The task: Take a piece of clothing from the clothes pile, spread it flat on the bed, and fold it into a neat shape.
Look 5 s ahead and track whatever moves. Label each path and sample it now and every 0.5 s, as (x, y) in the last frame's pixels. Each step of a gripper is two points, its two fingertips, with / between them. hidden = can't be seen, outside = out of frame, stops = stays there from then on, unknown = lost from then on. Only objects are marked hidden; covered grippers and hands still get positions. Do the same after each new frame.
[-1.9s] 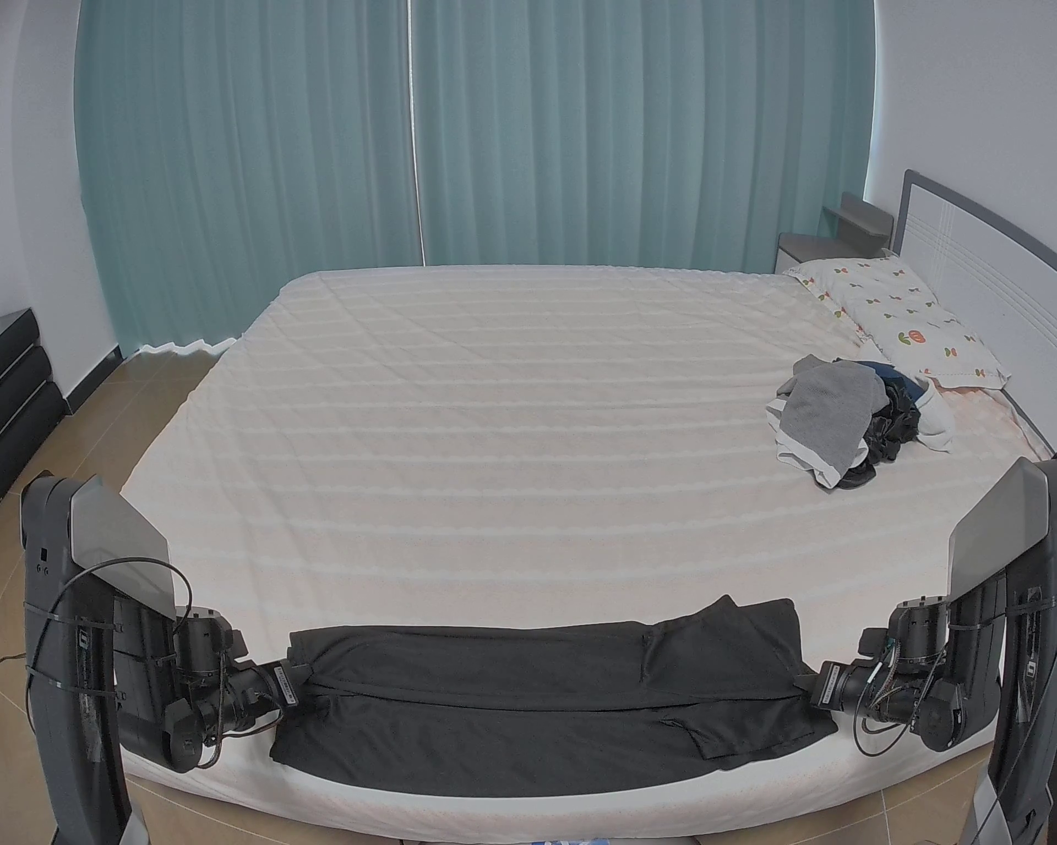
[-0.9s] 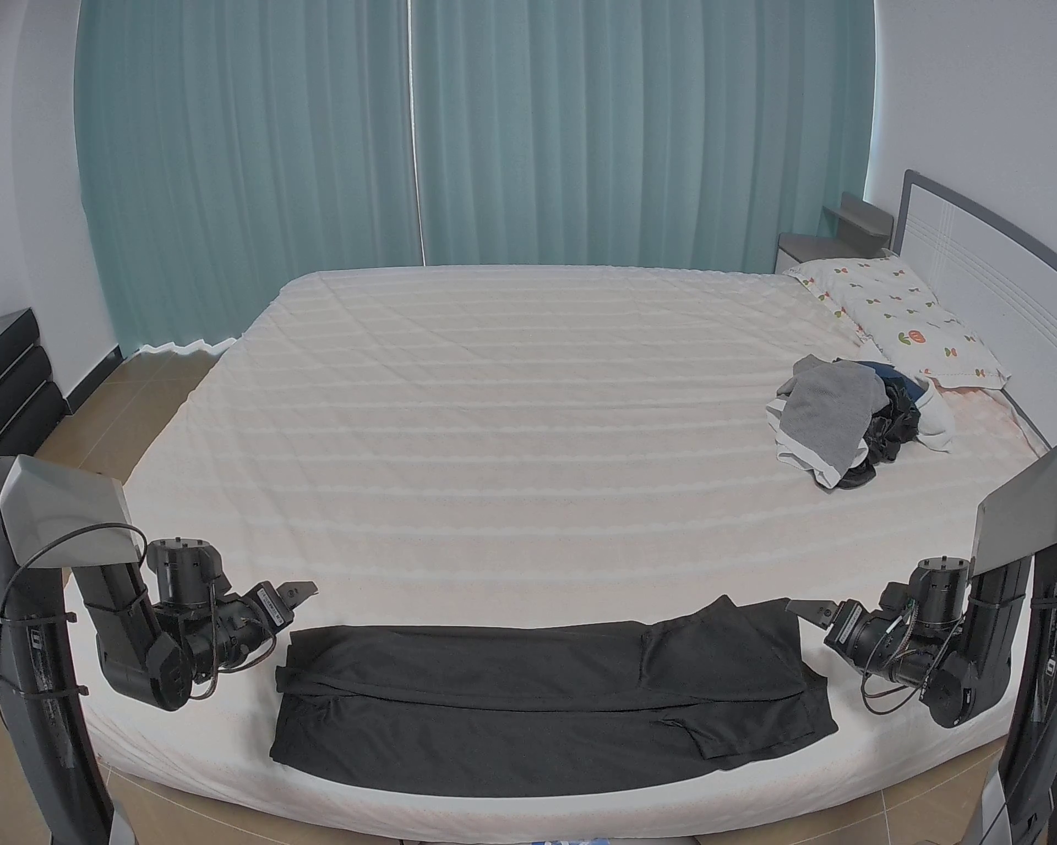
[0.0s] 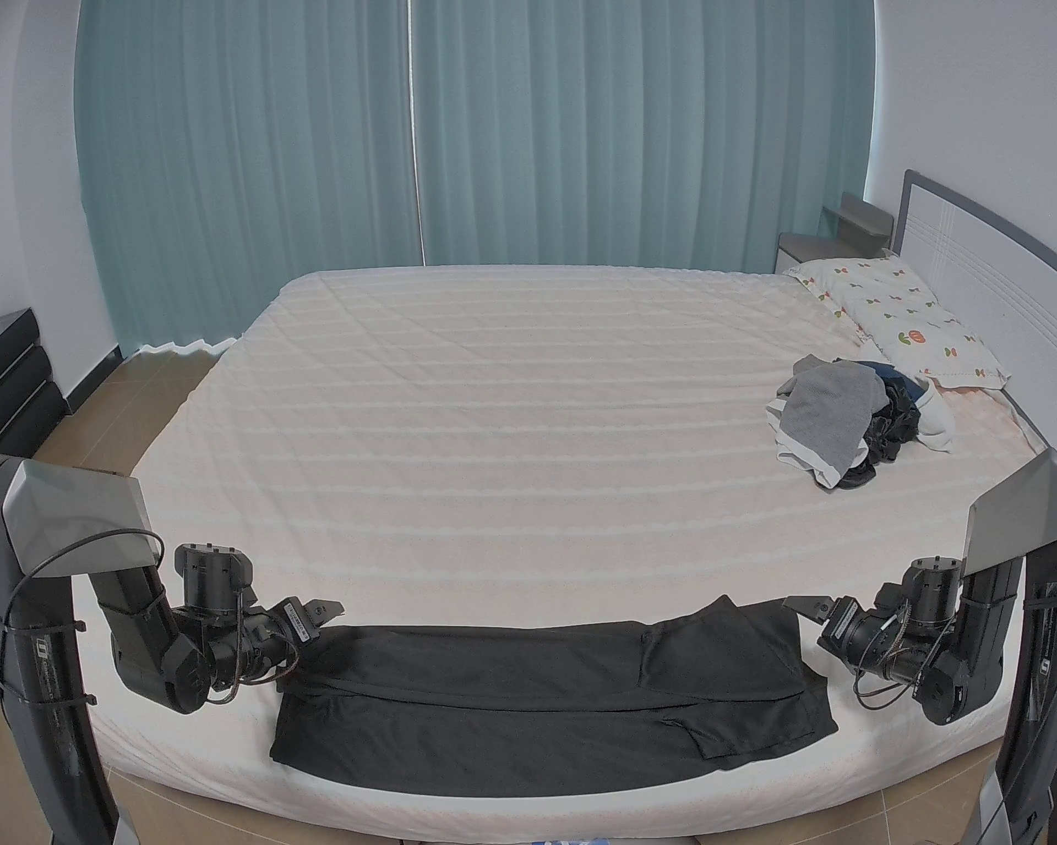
robot's left gripper: (287, 640)/(339, 607) (289, 641)/(336, 615) (296, 621)/(299, 619) (282, 616)/(285, 614) (283, 618)/(286, 616) (284, 620)/(287, 618) (286, 623)/(289, 621) (288, 629)/(291, 627) (264, 642)/(313, 606) stops
robot's right gripper: (790, 597)/(822, 635) (789, 595)/(822, 633) (790, 581)/(822, 619) (786, 571)/(817, 609) (782, 571)/(813, 608) (768, 582)/(799, 616) (790, 584)/(792, 586) (788, 587)/(792, 591) (781, 556)/(813, 593) (740, 595)/(777, 623) (752, 627)/(755, 629)

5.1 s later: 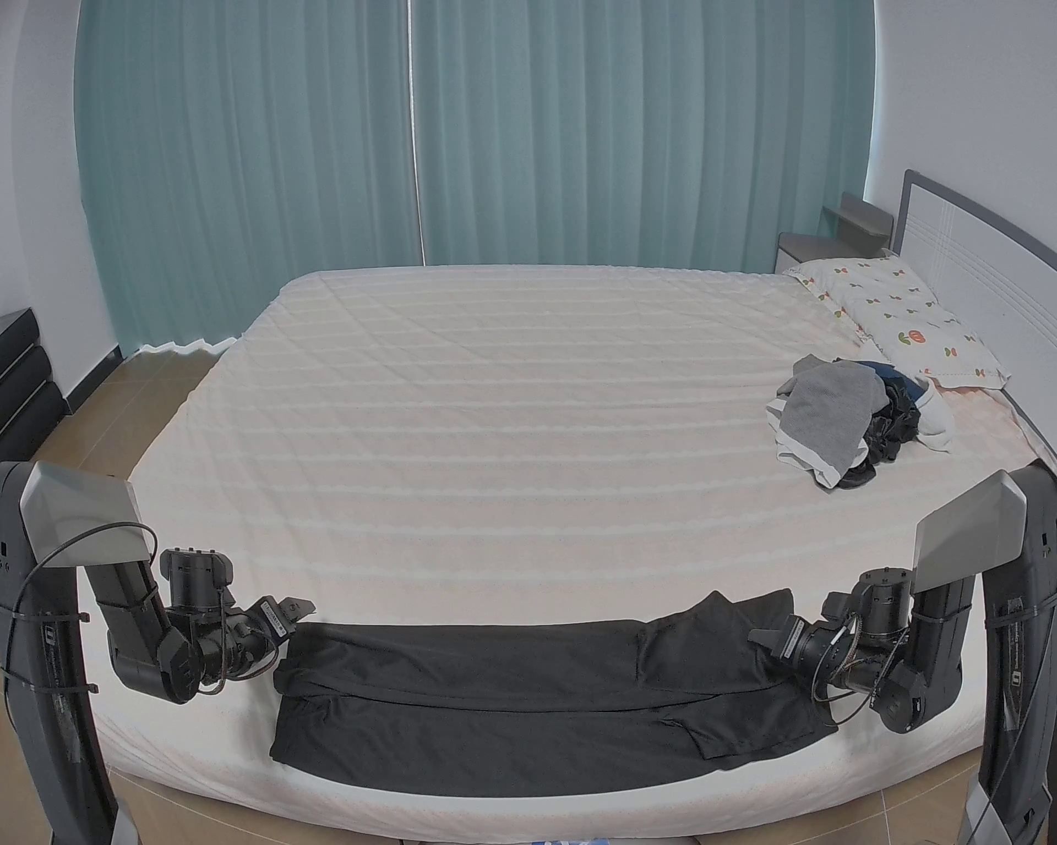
black garment: (558, 700) (558, 700) (558, 700) (558, 700) (557, 693) (556, 685) (555, 677) stops
robot's left gripper: (264, 643)/(311, 606) (265, 643)/(311, 607) (265, 644)/(311, 608) (259, 635)/(304, 596) (245, 633)/(292, 590) (274, 672)/(324, 629) (292, 662)/(319, 639) (293, 626)/(296, 623) (292, 615)/(295, 612) stops
robot's right gripper: (753, 629)/(756, 630) (779, 641)/(781, 643) (783, 654)/(786, 655) (764, 643)/(805, 661) (774, 620)/(814, 644) (768, 627)/(809, 650) (760, 623)/(804, 648) (734, 633)/(785, 660) (724, 629)/(776, 665) (740, 628)/(775, 655) (755, 634)/(758, 636)

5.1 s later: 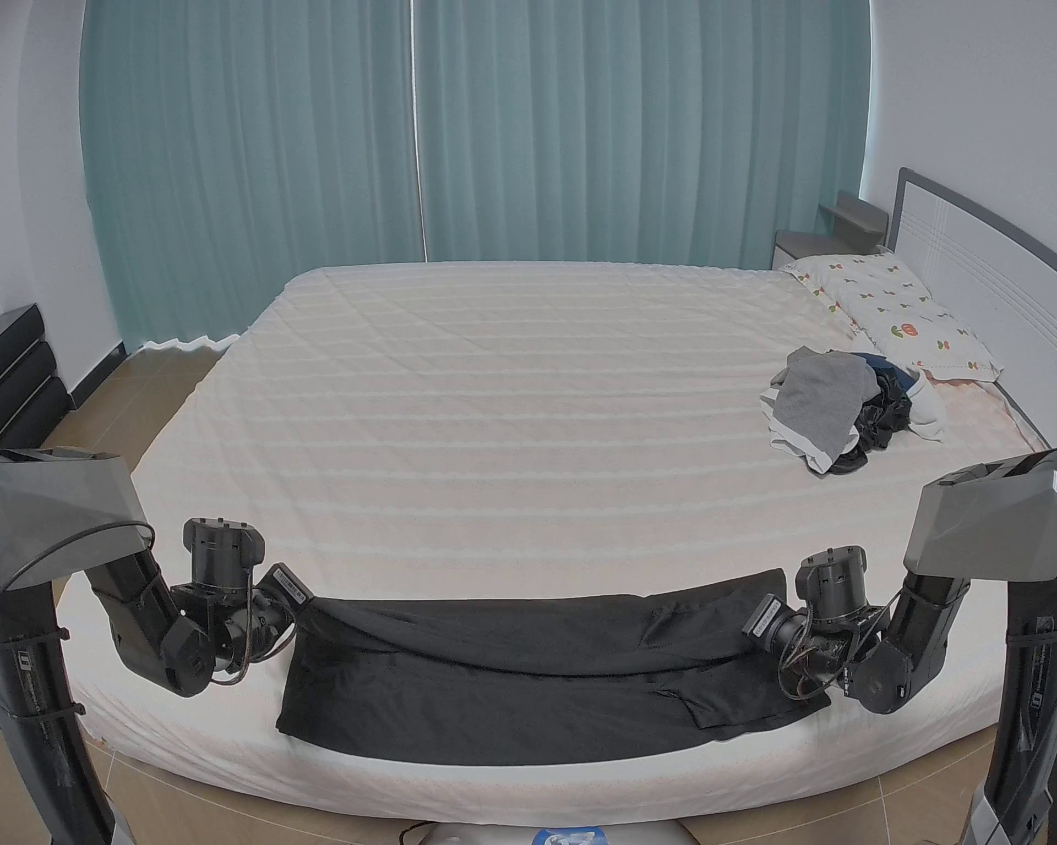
robot's left gripper: (295, 600)/(297, 597) (271, 543)/(273, 540) (276, 624)/(279, 621) (287, 665)/(290, 663) (288, 663)/(291, 661) (287, 676)/(295, 672) (254, 662)/(309, 629) (269, 606)/(314, 564) (300, 600)/(303, 598) (293, 606)/(299, 601) (265, 626)/(300, 575)
robot's right gripper: (754, 620)/(757, 623) (774, 556)/(776, 559) (773, 607)/(775, 609) (771, 634)/(774, 636) (778, 632)/(781, 634) (779, 640)/(783, 642) (775, 588)/(826, 619) (781, 567)/(829, 601) (788, 565)/(832, 602) (786, 566)/(829, 604) (742, 565)/(787, 595)

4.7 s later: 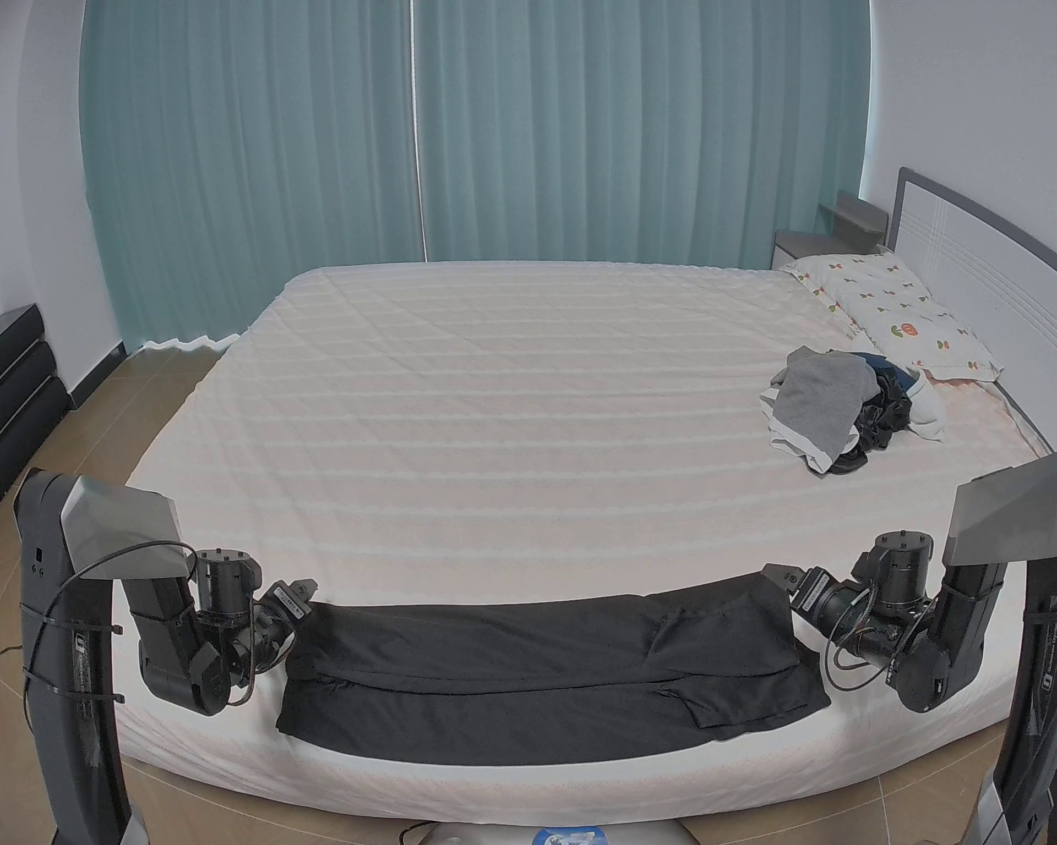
robot's left gripper: (275, 624)/(312, 584) (260, 628)/(293, 575) (258, 628)/(291, 575) (259, 627)/(292, 575) (258, 627)/(292, 574) (258, 626)/(292, 574) (259, 628)/(293, 575) (260, 628)/(293, 575) stops
robot's right gripper: (770, 564)/(812, 600) (728, 561)/(774, 585) (734, 588)/(746, 594) (748, 564)/(751, 565) (741, 563)/(756, 571) (687, 539)/(737, 559) (650, 590)/(710, 590) (650, 600)/(693, 597) (660, 584)/(663, 584) (636, 576)/(682, 573) (696, 555)/(752, 578)

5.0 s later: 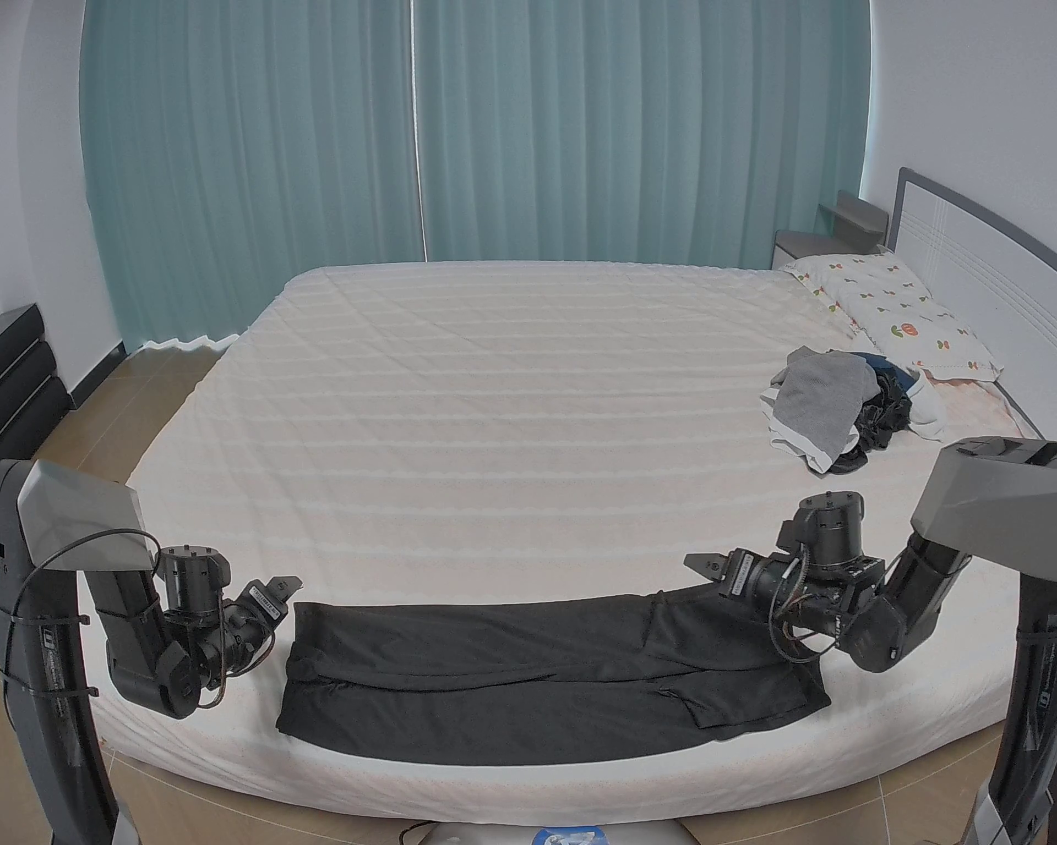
black garment: (555, 673) (555, 673) (555, 673) (555, 673) (555, 673) (555, 672) (555, 669) (552, 654) (551, 648) (544, 647) (509, 648)
robot's left gripper: (258, 630)/(297, 582) (262, 653)/(318, 620) (290, 645)/(353, 636) (292, 658)/(354, 652) (317, 661)/(333, 659) (321, 645)/(327, 644) (319, 641)/(325, 640) (318, 637)/(324, 636) (326, 608)/(332, 606) (348, 609)/(354, 608) (378, 601)/(385, 600)
robot's right gripper: (691, 553)/(748, 575) (746, 577)/(786, 618) (752, 612)/(789, 654) (751, 620)/(789, 661) (749, 623)/(787, 663) (750, 626)/(789, 666) (752, 624)/(790, 664) (752, 622)/(791, 663) (762, 612)/(799, 654) (773, 604)/(808, 648) (773, 604)/(808, 648)

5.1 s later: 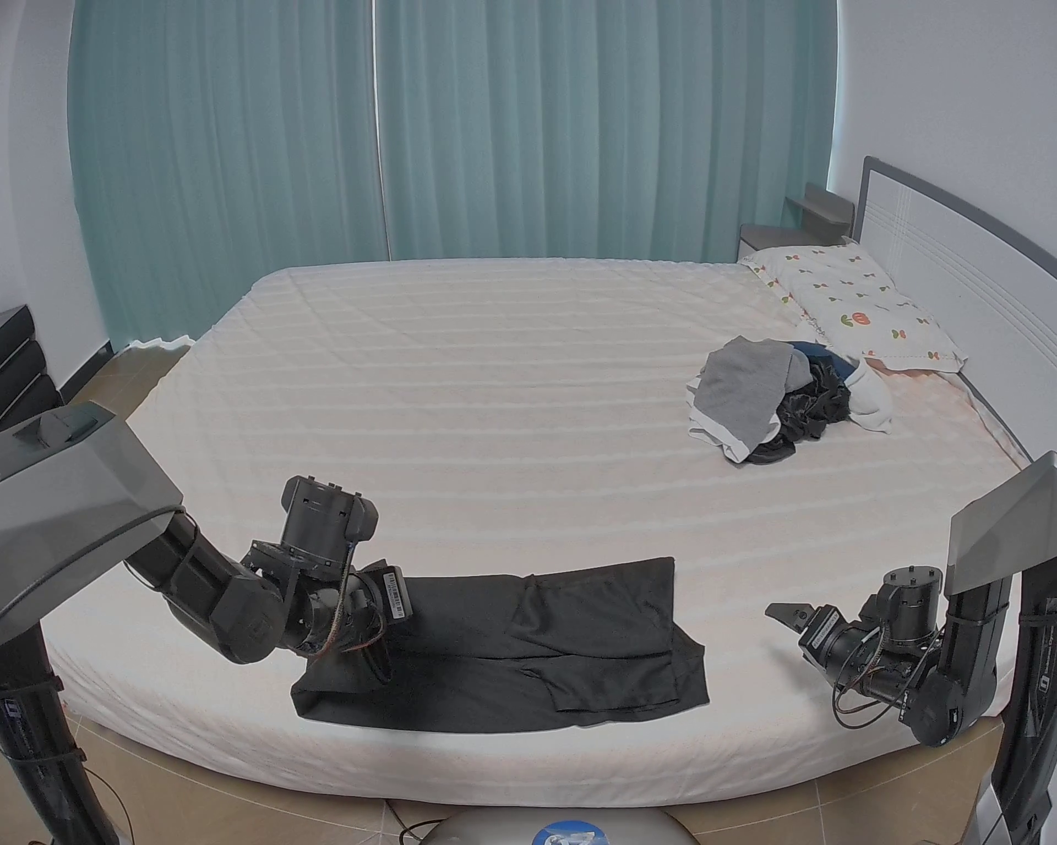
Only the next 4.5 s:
black garment: (502, 649) (456, 649) (408, 647) (406, 655) (407, 643) (413, 635) (427, 634) (477, 635) (553, 635) (603, 640)
robot's left gripper: (382, 598)/(389, 596) (428, 586)/(436, 584) (472, 592)/(480, 590) (442, 611)/(521, 583) (394, 636)/(467, 599) (371, 652)/(431, 601) (363, 647)/(421, 594) (347, 646)/(398, 588) stops
robot's right gripper: (773, 604)/(808, 648) (770, 605)/(806, 649) (766, 608)/(802, 651) (759, 613)/(797, 654) (759, 616)/(797, 658) (750, 618)/(790, 658) (736, 624)/(778, 660) (681, 605)/(731, 629) (605, 583)/(661, 603) (588, 575)/(644, 596)

